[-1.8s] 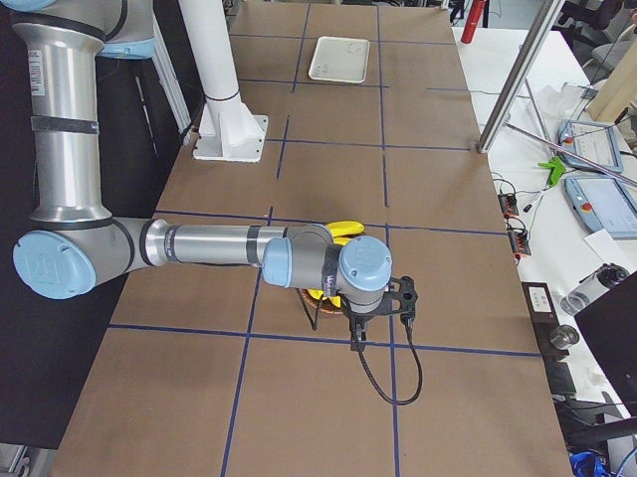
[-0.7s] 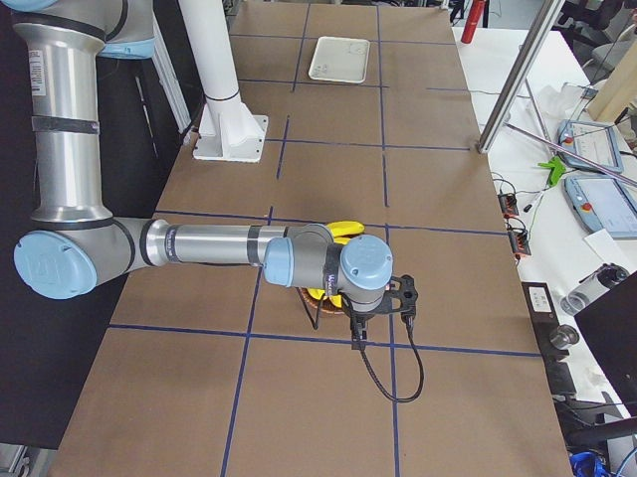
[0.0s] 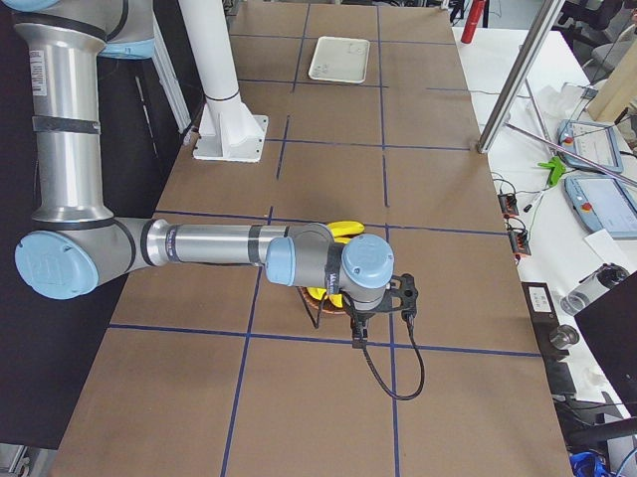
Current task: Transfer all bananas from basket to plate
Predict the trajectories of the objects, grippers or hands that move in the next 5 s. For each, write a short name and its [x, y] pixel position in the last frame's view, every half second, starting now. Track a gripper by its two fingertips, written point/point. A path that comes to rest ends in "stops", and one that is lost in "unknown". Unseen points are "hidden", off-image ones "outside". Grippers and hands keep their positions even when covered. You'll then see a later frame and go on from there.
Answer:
robot's right gripper: [357, 300]/[358, 337] [359, 296]/[360, 333] [380, 274]/[384, 309] [392, 229]/[403, 257] [375, 188]/[385, 209] [350, 192]/[360, 215] [332, 207]/[342, 228] [329, 219]/[338, 236] [326, 223]/[335, 238] stops

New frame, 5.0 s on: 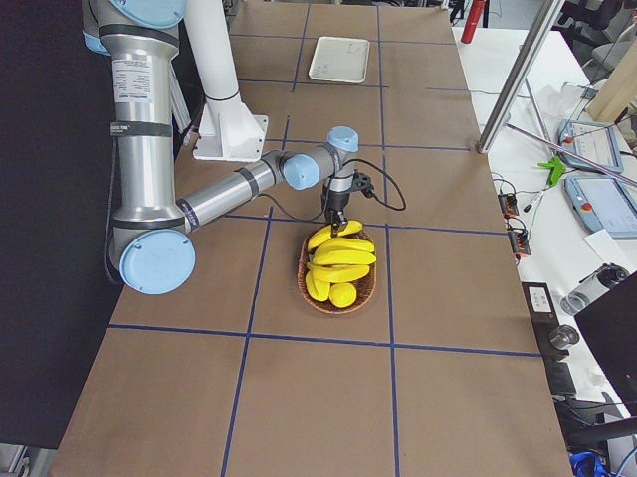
yellow banana: [333, 232] [339, 216] [352, 179] [363, 140] [363, 120] [354, 111] [345, 102] [342, 100] stops
robot's left gripper: outside outside outside [368, 7]/[370, 10] [369, 36]/[375, 33] [357, 71]/[367, 63] [355, 79]/[366, 71] [345, 98]/[356, 90] [341, 104]/[351, 97] [341, 108]/[347, 104] [344, 108]/[348, 105]
robot's right gripper: [328, 227]/[333, 236] [331, 219]/[335, 226] [342, 179]/[344, 189] [356, 130]/[355, 139] [351, 111]/[349, 120] [343, 100]/[341, 110] [332, 96]/[331, 105] [327, 94]/[326, 103] [325, 94]/[324, 103] [325, 94]/[324, 103] [325, 89]/[323, 104]

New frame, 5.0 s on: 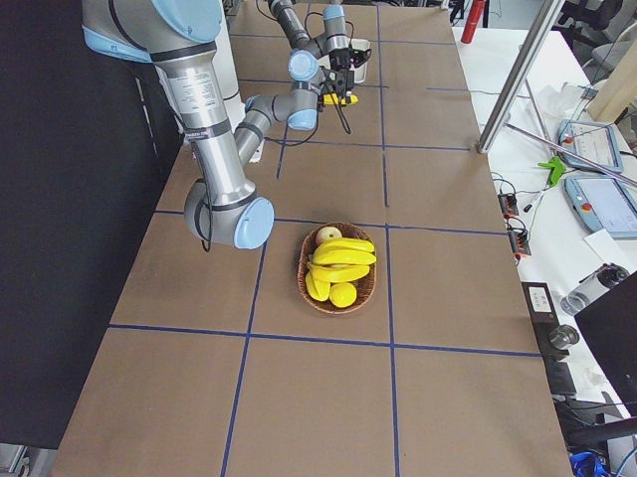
yellow banana: [338, 99] [350, 86] [353, 70] [339, 45] [341, 47] stops
robot's left gripper: [344, 108]/[348, 105] [354, 103]/[358, 101] [362, 72]/[364, 72] [346, 49]/[346, 51] [349, 50]/[349, 52] [352, 46]/[353, 50] [356, 31]/[360, 34] [365, 22]/[369, 23] stops
robot's right gripper: [325, 87]/[323, 104] [325, 79]/[323, 104] [343, 89]/[340, 115] [353, 130]/[352, 154] [347, 149]/[349, 172] [346, 150]/[348, 174] [343, 166]/[346, 190] [331, 201]/[337, 225] [318, 228]/[323, 248] [317, 247]/[322, 265] [324, 248]/[328, 265]

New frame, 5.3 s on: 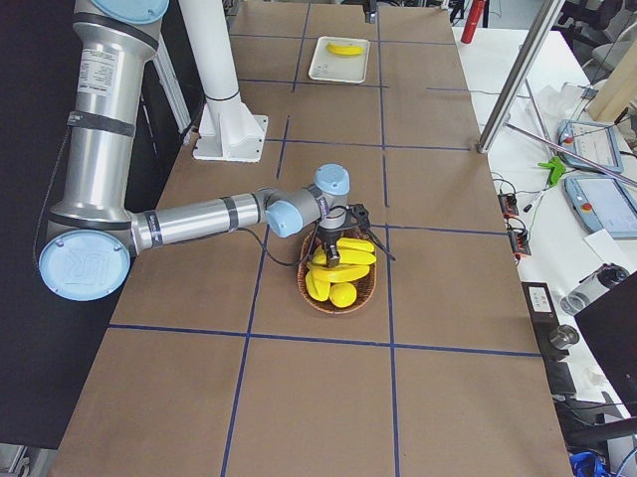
yellow banana: [344, 257] [346, 256] [350, 244] [361, 212] [372, 179] [370, 139] [365, 101] [359, 98] [352, 95] [350, 94] [356, 87]
robot's left gripper: [366, 25]/[370, 26] [366, 27]/[370, 28] [365, 27]/[370, 28] [366, 27]/[370, 29] [367, 29]/[371, 30] [374, 48]/[380, 49] [370, 70]/[381, 66] [358, 84]/[370, 77] [348, 96]/[360, 89] [346, 102]/[352, 98] [349, 101]/[353, 99]
robot's right gripper: [325, 249]/[330, 266] [326, 252]/[330, 269] [330, 252]/[333, 261] [337, 232]/[339, 242] [353, 184]/[354, 194] [357, 124]/[357, 134] [344, 95]/[343, 104] [333, 90]/[332, 99] [331, 89]/[330, 98] [330, 89]/[330, 98] [330, 82]/[329, 101]

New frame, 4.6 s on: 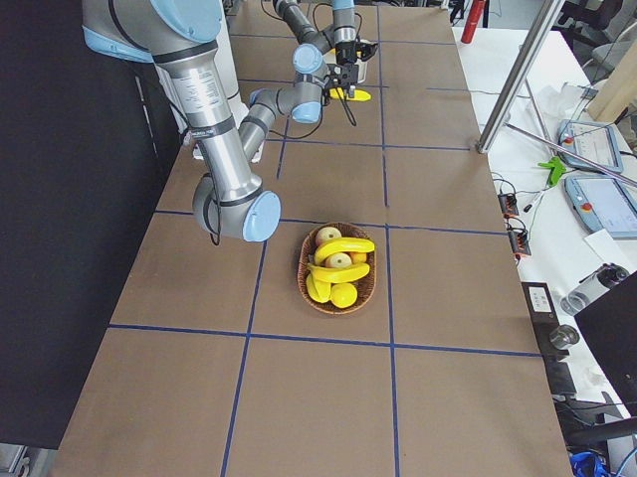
yellow banana: [349, 94] [359, 85] [361, 74] [349, 58] [344, 54] stops
robot's left gripper: [347, 102]/[351, 100] [352, 100]/[355, 98] [365, 77]/[368, 76] [350, 61]/[351, 63] [344, 53]/[345, 55] [344, 48]/[345, 54] stops
robot's right gripper: [330, 88]/[330, 98] [330, 79]/[328, 101] [336, 84]/[334, 109] [348, 129]/[350, 153] [349, 178]/[355, 202] [350, 205]/[358, 229] [343, 236]/[348, 265] [331, 255]/[332, 285] [324, 256]/[326, 286] [323, 261]/[325, 290] [324, 267]/[325, 282]

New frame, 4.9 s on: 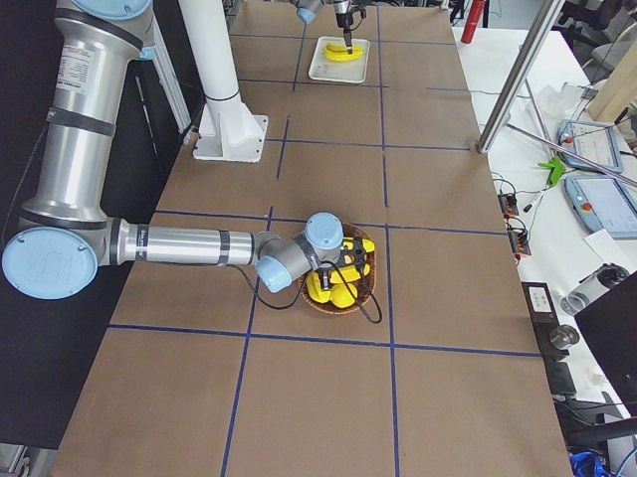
yellow banana: [338, 273] [351, 258] [363, 242] [373, 222] [369, 182] [365, 143] [362, 108] [359, 103] [356, 99] stops
robot's left gripper: [349, 49]/[349, 56] [349, 49]/[349, 56] [349, 50]/[350, 56] [353, 53]/[355, 58] [359, 58]/[365, 59] [368, 61]/[380, 56] [366, 78]/[382, 71] [357, 92]/[371, 86] [357, 100]/[372, 96] [362, 104]/[372, 101] [366, 103]/[371, 101]
robot's right gripper: [323, 265]/[325, 284] [326, 261]/[327, 274] [337, 251]/[339, 265] [361, 216]/[362, 230] [378, 153]/[377, 166] [362, 117]/[361, 128] [343, 103]/[343, 113] [339, 98]/[339, 108] stops

